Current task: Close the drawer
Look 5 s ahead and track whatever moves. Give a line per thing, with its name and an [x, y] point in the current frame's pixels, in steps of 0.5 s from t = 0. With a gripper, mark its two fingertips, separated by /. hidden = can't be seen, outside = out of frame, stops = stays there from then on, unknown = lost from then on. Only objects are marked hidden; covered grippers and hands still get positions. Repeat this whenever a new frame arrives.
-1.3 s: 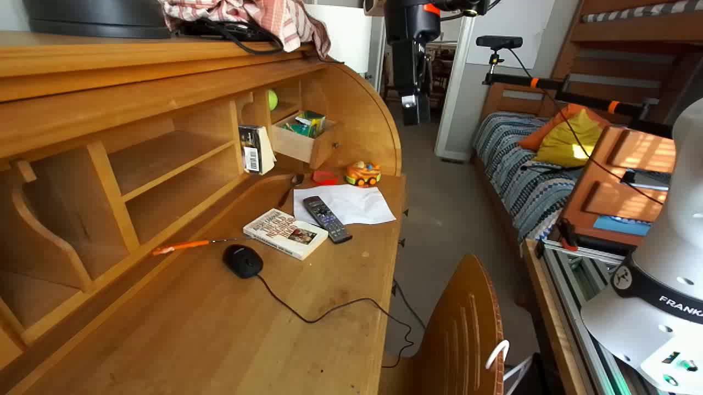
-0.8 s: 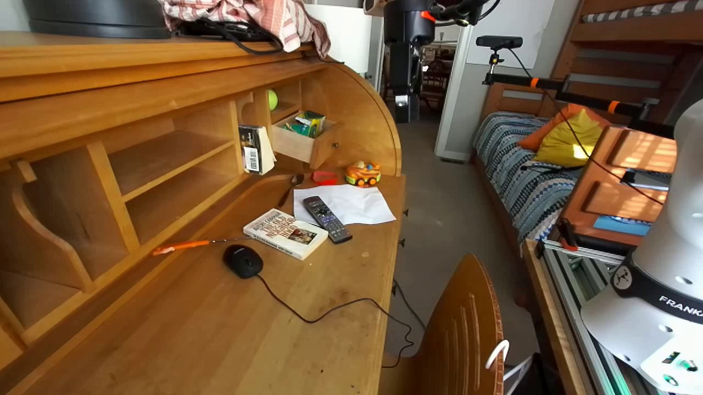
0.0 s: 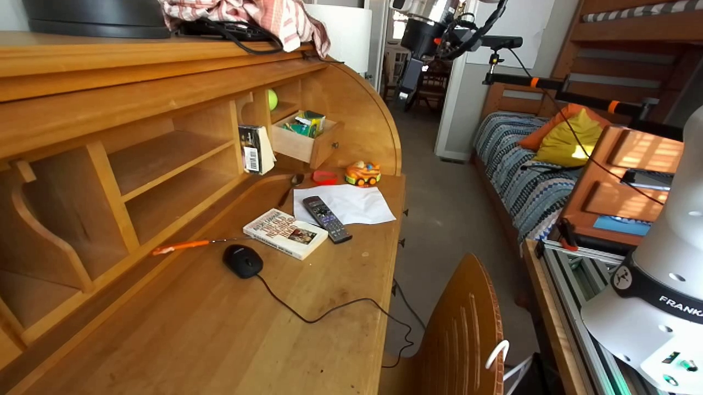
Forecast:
gripper: [396, 102]/[398, 110] [394, 102]/[395, 111] [392, 121]/[387, 129] [377, 131]/[367, 141] [368, 136]/[359, 145] [356, 142]/[349, 150] [343, 146]/[341, 150] [343, 145]/[338, 154] [337, 148]/[334, 151] [336, 147]/[335, 150] [330, 137]/[328, 140]

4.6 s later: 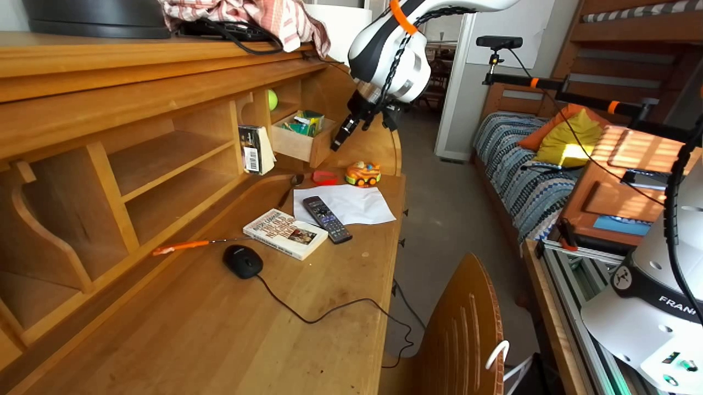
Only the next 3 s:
small wooden drawer: [303, 139] [297, 135] [293, 133] stops
gripper: [336, 146]/[334, 149] [330, 138]/[327, 141] [324, 136]/[321, 138] [316, 136]/[313, 138] [319, 134]/[314, 138] [344, 123]/[332, 131] [386, 136]/[380, 144]

